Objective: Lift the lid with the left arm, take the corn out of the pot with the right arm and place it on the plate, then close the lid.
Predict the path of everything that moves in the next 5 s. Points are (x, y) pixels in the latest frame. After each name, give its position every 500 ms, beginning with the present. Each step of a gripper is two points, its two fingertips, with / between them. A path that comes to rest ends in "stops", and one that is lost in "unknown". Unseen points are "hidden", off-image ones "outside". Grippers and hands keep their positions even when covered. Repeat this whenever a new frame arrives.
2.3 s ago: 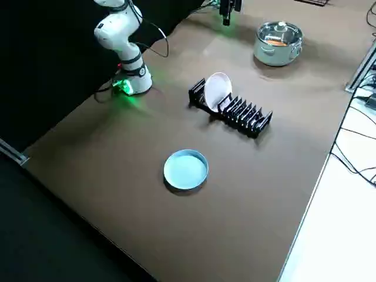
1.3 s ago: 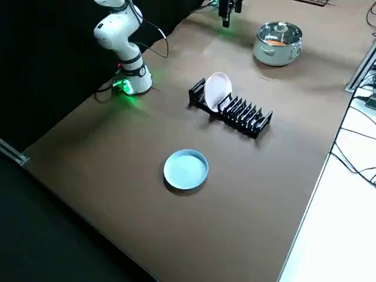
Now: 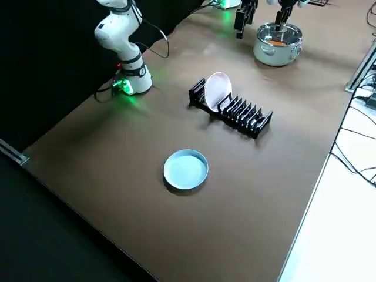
glass pot lid with knob: (280, 33) (287, 22) (295, 10) (301, 0) hidden hidden hidden hidden hidden hidden hidden
orange corn cob: (276, 45) (276, 45) (276, 45) (276, 45) (276, 45) (276, 45) (276, 45) (276, 45) (276, 45) (277, 41) (282, 30)
left gripper: (239, 38)/(249, 23) (243, 37)/(252, 22) (248, 35)/(255, 21) (254, 33)/(260, 20) (269, 26)/(275, 15) (272, 36)/(277, 25) (272, 46)/(277, 35) (272, 46)/(276, 38) (272, 48)/(276, 41) (274, 44)/(277, 39) (277, 33)/(281, 28)

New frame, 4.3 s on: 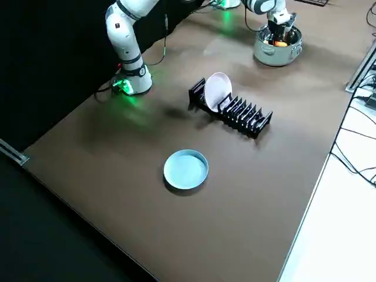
glass pot lid with knob: hidden hidden (303, 11) (293, 22) (284, 32) (283, 32) (281, 33) stops
orange corn cob: (276, 45) (281, 34) (286, 23) (281, 35) (263, 69) (239, 108) (215, 147) (204, 160) (197, 165) (191, 169) (189, 170)
left gripper: (273, 48)/(276, 43) (276, 37)/(280, 31) (279, 26)/(284, 20) (274, 39)/(279, 32) (255, 74)/(261, 66) (231, 113)/(236, 105) (206, 153)/(212, 145) (194, 166)/(200, 158) (188, 170)/(194, 162) (182, 173)/(187, 166) (192, 173)/(197, 160)
right gripper: outside outside (303, 6)/(306, 2) (292, 18)/(295, 13) (283, 27)/(286, 23) (282, 28)/(284, 24) (280, 29)/(283, 24) (282, 26)/(285, 21) (285, 21)/(288, 16) (287, 17)/(292, 10) outside

